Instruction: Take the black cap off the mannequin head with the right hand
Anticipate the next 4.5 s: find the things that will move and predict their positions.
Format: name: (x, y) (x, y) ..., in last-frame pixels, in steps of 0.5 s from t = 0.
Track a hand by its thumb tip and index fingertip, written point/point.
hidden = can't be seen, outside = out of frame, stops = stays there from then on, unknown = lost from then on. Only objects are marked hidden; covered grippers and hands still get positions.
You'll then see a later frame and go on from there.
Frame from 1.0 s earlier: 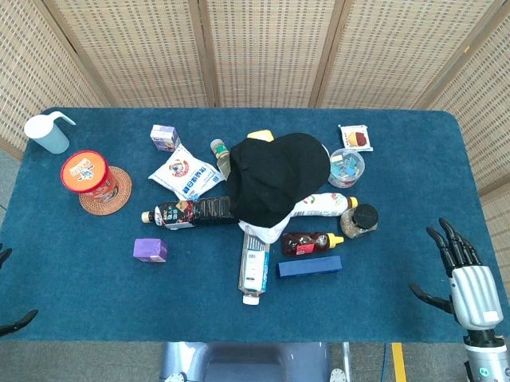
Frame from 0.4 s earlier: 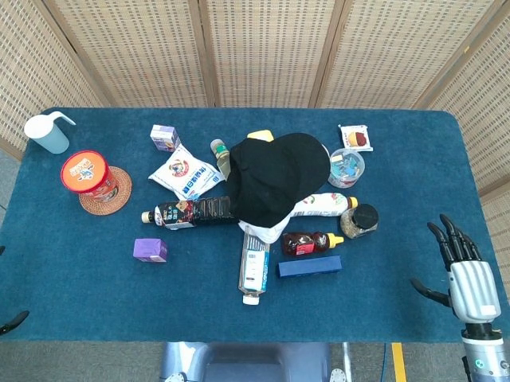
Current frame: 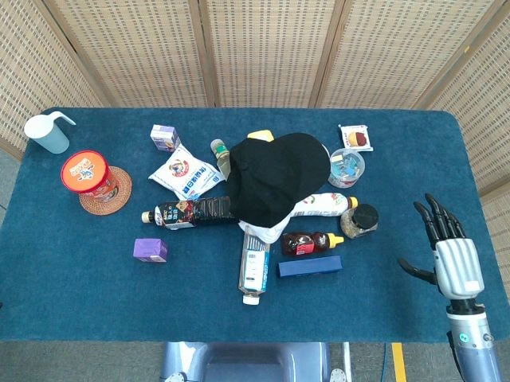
black cap: (275, 177) (275, 177) (275, 177) (274, 177) (274, 167) (295, 125) (325, 103) (368, 125) (370, 152) (351, 175)
left robot hand: (2, 304)/(0, 245) (10, 306)/(0, 245) (15, 305)/(0, 244) (11, 301)/(0, 241) (7, 298)/(0, 239) (6, 298)/(0, 239) (7, 297)/(0, 239) (9, 298)/(0, 240) stops
right robot hand: (399, 259)/(415, 203) (355, 224)/(367, 169) (323, 203)/(334, 145) (309, 200)/(320, 141) (300, 191)/(311, 151) (314, 181)/(319, 151) (344, 164)/(347, 134) (379, 171)/(381, 152) (377, 189)/(376, 180) (361, 201)/(360, 173)

